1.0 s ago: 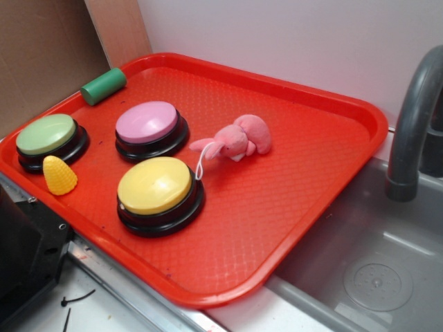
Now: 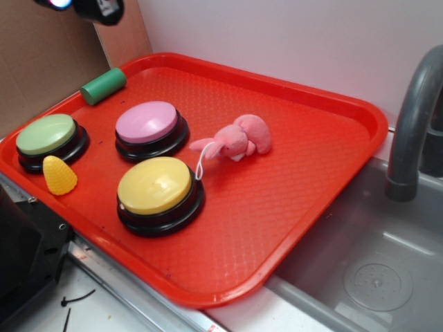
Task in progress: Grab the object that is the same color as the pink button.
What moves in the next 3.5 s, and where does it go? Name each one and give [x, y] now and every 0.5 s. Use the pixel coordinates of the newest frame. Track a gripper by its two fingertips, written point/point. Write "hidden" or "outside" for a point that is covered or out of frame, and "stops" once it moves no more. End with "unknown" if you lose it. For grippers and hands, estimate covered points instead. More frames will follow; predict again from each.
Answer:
robot's right gripper: [71, 3]/[108, 13] [137, 38]/[178, 46] [203, 97]/[243, 114] [222, 131]/[261, 153] [229, 143]/[267, 167] [237, 151]/[263, 167] [212, 80]/[232, 97] outside

